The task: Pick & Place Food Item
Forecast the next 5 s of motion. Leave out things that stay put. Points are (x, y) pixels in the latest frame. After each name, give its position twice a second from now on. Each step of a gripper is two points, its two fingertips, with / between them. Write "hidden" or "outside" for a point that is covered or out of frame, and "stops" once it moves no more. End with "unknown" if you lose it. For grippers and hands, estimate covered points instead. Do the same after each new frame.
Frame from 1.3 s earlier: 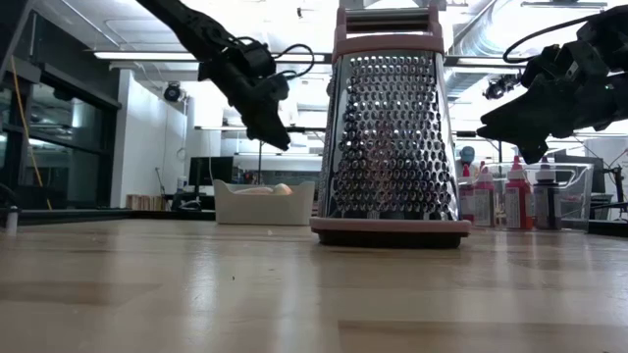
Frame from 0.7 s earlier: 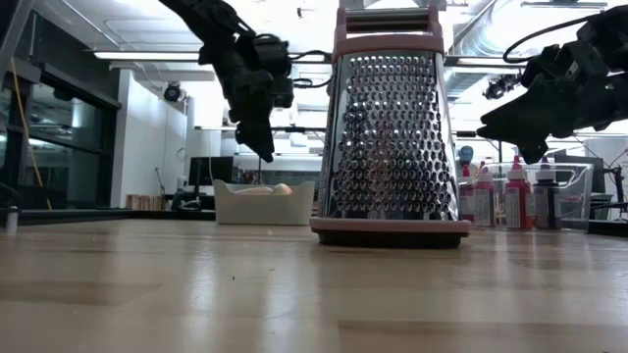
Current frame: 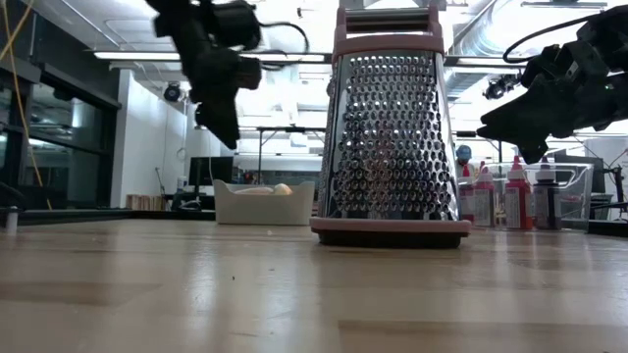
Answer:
robot's left gripper: (242, 136)/(245, 128) (225, 124)/(226, 115) (211, 125)/(211, 114) (205, 114)/(203, 102) (201, 86)/(198, 73) (192, 73)/(189, 60) (185, 97)/(182, 86) (180, 113)/(177, 101) (179, 123)/(176, 111) stops

